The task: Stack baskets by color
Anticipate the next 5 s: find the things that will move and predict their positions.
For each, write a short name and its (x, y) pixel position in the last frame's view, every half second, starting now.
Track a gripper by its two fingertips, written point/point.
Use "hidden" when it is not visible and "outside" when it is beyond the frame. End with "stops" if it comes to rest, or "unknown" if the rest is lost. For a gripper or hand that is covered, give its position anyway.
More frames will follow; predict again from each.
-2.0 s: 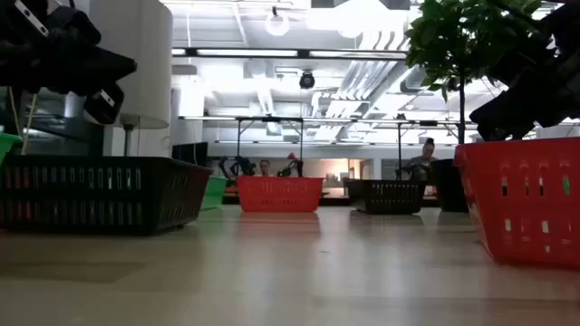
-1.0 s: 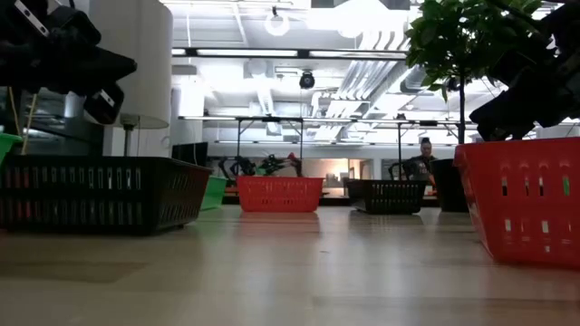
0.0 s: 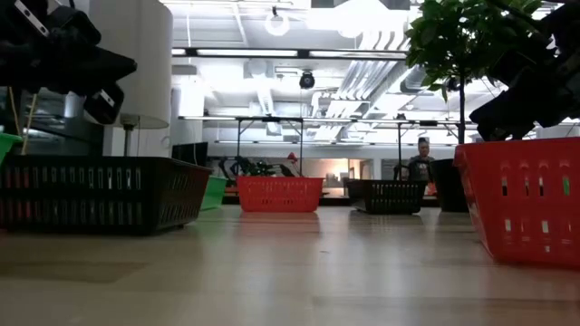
black slotted basket: (386, 197) (386, 197) (386, 197) (386, 197) (386, 197) (386, 197) (386, 197) (386, 197) (386, 197) (385, 194) (377, 182)
robot's right gripper: (472, 118)/(472, 118) (472, 118)/(472, 118) (472, 118)/(472, 118) (472, 118)/(472, 118) (472, 118)/(472, 119) (446, 71)/(446, 71) (402, 43)/(402, 45) (386, 122)/(399, 127) (400, 175)/(418, 175) (403, 193)/(421, 193) (404, 181)/(405, 181)

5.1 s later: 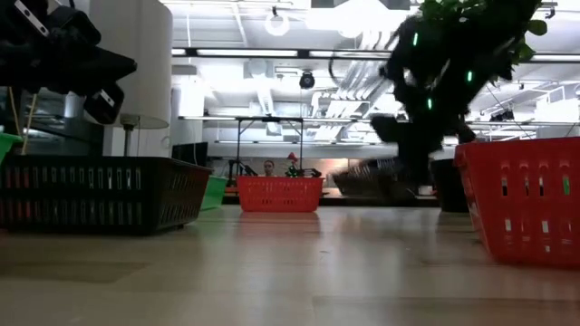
black slotted basket: (101, 195) (101, 195) (101, 195) (107, 195) (113, 196) (122, 195) stops
black slotted basket: (376, 179) (270, 81) (122, 63) (100, 109) (113, 165) (122, 185) stops
robot's right gripper: (394, 162)/(394, 162) (294, 64)/(294, 64) (143, 42)/(143, 42) (129, 112)/(129, 112) (165, 144)/(165, 144) (170, 147)/(175, 150) (186, 97)/(194, 106) (251, 112)/(253, 117) (357, 145)/(351, 145) (425, 25)/(416, 49) outside

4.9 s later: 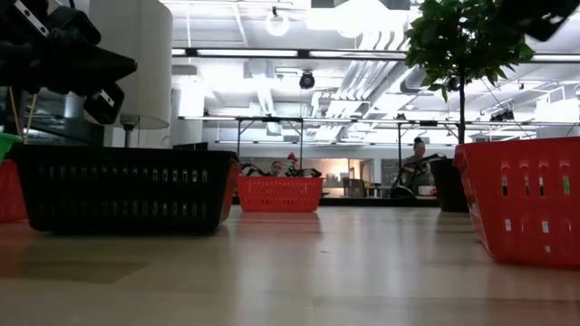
robot's right gripper: outside/(505, 12) outside outside outside outside outside outside outside outside outside outside

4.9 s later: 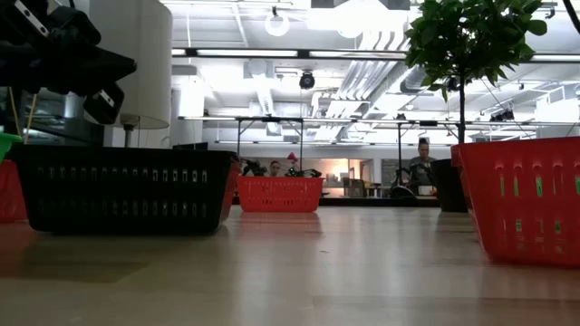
black slotted basket: (124, 195) (124, 195) (124, 195) (169, 194) stops
black slotted basket: (123, 187) (123, 187) (123, 187) (169, 187) stops
black slotted basket: hidden (111, 66) (124, 125) (159, 165) (162, 162) (165, 158) (166, 158) (166, 158) (166, 158) (166, 158) (166, 166)
robot's right gripper: outside (223, 88)/(223, 88) (234, 130)/(234, 130) (264, 155)/(264, 155) (267, 154)/(247, 147) (278, 105)/(254, 92) (342, 98)/(326, 102) (302, 99)/(302, 99) (231, 45)/(231, 45) (211, 74)/(211, 74) (223, 127)/(223, 127)

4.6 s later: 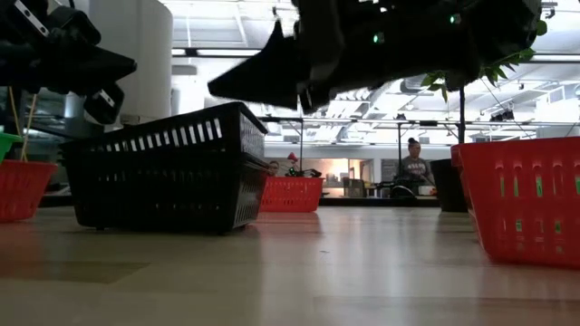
black slotted basket: (166, 158) (166, 168) (166, 179) stops
robot's left gripper: (135, 66)/(135, 66) (135, 66)/(135, 66) (137, 66)/(137, 66) (144, 66)/(144, 66) (147, 67)/(147, 67) (147, 67)/(147, 67) (147, 58)/(146, 58) (131, 25)/(108, 1) (91, 121)/(61, 108) (55, 144)/(26, 134) (46, 179)/(9, 181)
robot's right gripper: (213, 89)/(213, 89) (223, 127)/(223, 127) (319, 92)/(319, 92) (352, 61)/(352, 61) (315, 57)/(315, 57) (348, 62)/(348, 62) (339, 57)/(339, 57) (339, 59)/(339, 59) (339, 60)/(339, 60) (339, 66)/(339, 66) (339, 72)/(339, 72)

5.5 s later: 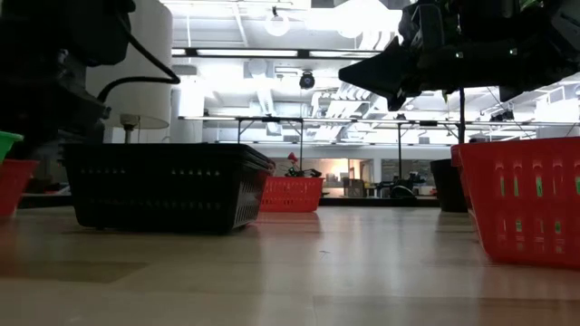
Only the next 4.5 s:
red slotted basket: (3, 187) (59, 94) (194, 58) (264, 82) (278, 121) (284, 144) (278, 151) (276, 162) (276, 174) (276, 187)
green plastic basket: (4, 150) (11, 129) stops
robot's left gripper: outside (87, 86)/(87, 86) (190, 37)/(190, 37) (237, 102)/(237, 102) (257, 140)/(257, 140) (248, 149)/(248, 149) (236, 155)/(236, 155) (236, 155)/(240, 154) (249, 130)/(261, 124) (249, 5)/outside
robot's right gripper: (339, 75)/(339, 75) (339, 79)/(339, 79) (339, 79)/(339, 79) (350, 10)/(350, 11) (348, 22)/(348, 22) (347, 27)/(347, 27) (346, 34)/(346, 34) (346, 36)/(346, 36) (346, 36)/(346, 36) (347, 31)/(347, 31)

